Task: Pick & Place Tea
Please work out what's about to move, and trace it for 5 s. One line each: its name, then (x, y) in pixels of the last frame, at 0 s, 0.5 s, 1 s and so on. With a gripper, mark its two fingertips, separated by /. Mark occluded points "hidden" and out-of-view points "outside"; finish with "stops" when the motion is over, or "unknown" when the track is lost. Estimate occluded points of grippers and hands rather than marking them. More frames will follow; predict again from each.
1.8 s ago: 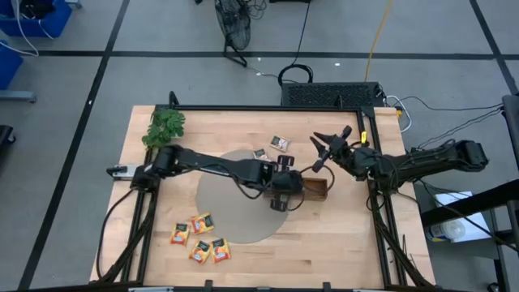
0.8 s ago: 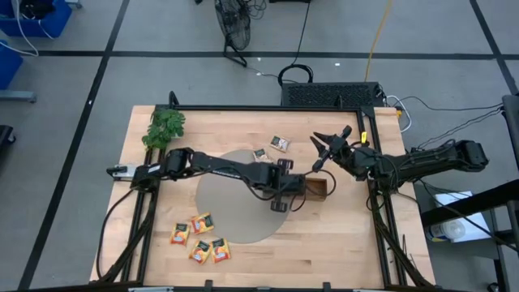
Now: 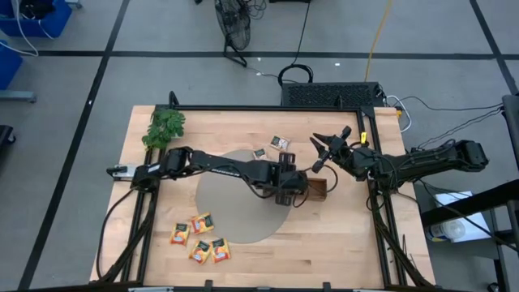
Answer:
beige tea packet: hidden hidden (264, 165) (264, 165) (264, 165) (264, 165) (265, 165) (261, 157) (264, 189) (259, 200) (255, 203)
robot's left gripper: (295, 169)/(294, 179) (285, 156)/(284, 166) (257, 148)/(259, 154) (253, 159)/(254, 165) (258, 156)/(259, 163) (262, 161)/(263, 167) (259, 165)/(259, 166) (250, 148)/(250, 148) (264, 181)/(264, 182) (254, 197)/(254, 197) (254, 196)/(254, 196)
robot's right gripper: (310, 136)/(312, 133) (310, 137)/(312, 134) (307, 142)/(308, 139) (308, 142)/(310, 140) (308, 141)/(310, 139) (308, 141)/(310, 139) (308, 142)/(310, 140) (308, 142)/(310, 140) (290, 160)/(290, 157) (279, 191)/(278, 187) (269, 203)/(266, 193)

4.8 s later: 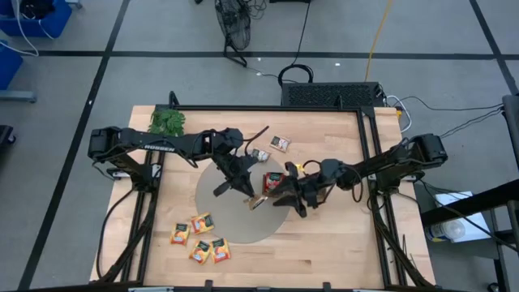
beige tea packet: (255, 202) (255, 204) (255, 209) (261, 203) (266, 197) (273, 191) (287, 186) (298, 183) stops
robot's left gripper: (254, 196)/(254, 196) (253, 199)/(253, 199) (253, 203)/(253, 203) (252, 202)/(252, 202) (257, 196)/(254, 199) (249, 148)/(249, 159) (246, 139)/(248, 150) stops
robot's right gripper: (273, 203)/(271, 194) (268, 205)/(264, 196) (256, 211)/(253, 204) (256, 210)/(254, 206) (256, 210)/(256, 210) (272, 186)/(272, 186) (295, 181)/(295, 181) (295, 186)/(295, 186) (294, 185)/(294, 185) (292, 184)/(295, 180) (290, 182)/(293, 174)

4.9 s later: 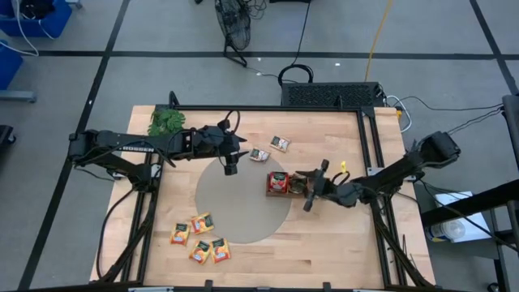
robot's right gripper: (290, 180)/(294, 172) (290, 194)/(290, 194) (291, 195)/(291, 195) (291, 193)/(291, 193) (293, 189)/(293, 189) (297, 190)/(297, 190) (301, 191)/(301, 191) (297, 186)/(297, 186) (295, 189)/(295, 189) (303, 210)/(303, 210) (319, 210)/(319, 210)

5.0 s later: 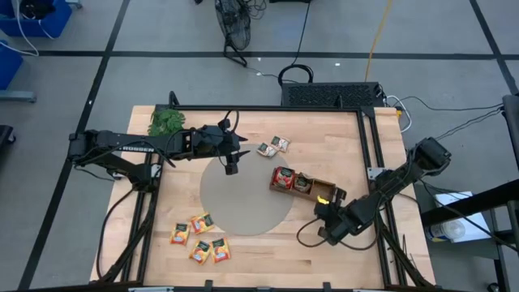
robot's left gripper: (249, 139)/(251, 150) (249, 139)/(251, 150) (249, 139)/(251, 150) (255, 131)/(258, 142) (247, 136)/(248, 145) (259, 146)/(257, 155) (260, 146)/(258, 154) (260, 144)/(259, 153) (261, 149)/(261, 152) (258, 143)/(258, 143) (266, 145)/(266, 145)
robot's right gripper: (319, 210)/(319, 210) (326, 197)/(326, 197) (315, 197)/(315, 197) (315, 172)/(315, 172) (315, 164)/(315, 164) (315, 166)/(315, 166) (314, 167)/(314, 167) (313, 167)/(313, 167) (313, 167)/(313, 167) (313, 167)/(313, 167) (301, 160)/(301, 160)

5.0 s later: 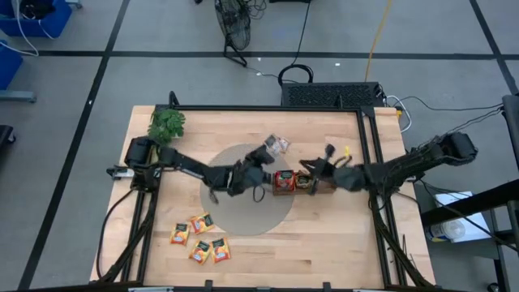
beige tea packet: (273, 145) (280, 166) (281, 166) (281, 164) (285, 159) (304, 175) (303, 179) stops
robot's left gripper: (266, 145)/(266, 145) (271, 164)/(271, 164) (271, 164)/(271, 164) (271, 164)/(271, 164) (263, 151)/(264, 155) (266, 142)/(268, 149) (267, 140)/(269, 148) (266, 141)/(268, 148) stops
robot's right gripper: (301, 160)/(301, 160) (293, 148)/(293, 145) (282, 159)/(280, 154) (278, 162)/(278, 162) (282, 153)/(282, 153) (301, 183)/(301, 183) (302, 180)/(302, 180) (297, 181)/(298, 179) (298, 176)/(302, 170) (293, 197)/(293, 196) (299, 190)/(299, 190)

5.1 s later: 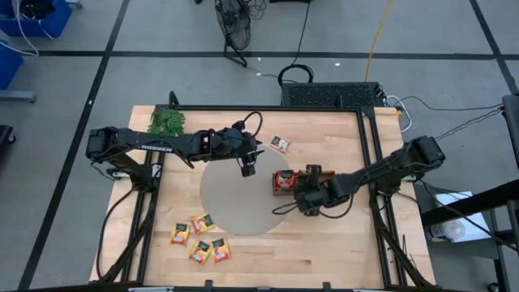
robot's left gripper: (263, 142)/(265, 150) (263, 142)/(265, 150) (263, 142)/(265, 150) (261, 144)/(263, 151) (259, 142)/(261, 149) (260, 139)/(262, 147) (260, 139)/(262, 146) (265, 131)/(267, 141) (276, 134)/(275, 145) (286, 133)/(287, 143) (269, 112)/(269, 126)
robot's right gripper: (301, 188)/(301, 188) (304, 188)/(304, 188) (303, 180)/(303, 180) (295, 188)/(295, 188) (303, 211)/(303, 210) (322, 209)/(322, 209) (321, 199)/(321, 199) (305, 199)/(305, 199) (306, 192)/(306, 192) (306, 193)/(306, 193) (307, 144)/(307, 144)

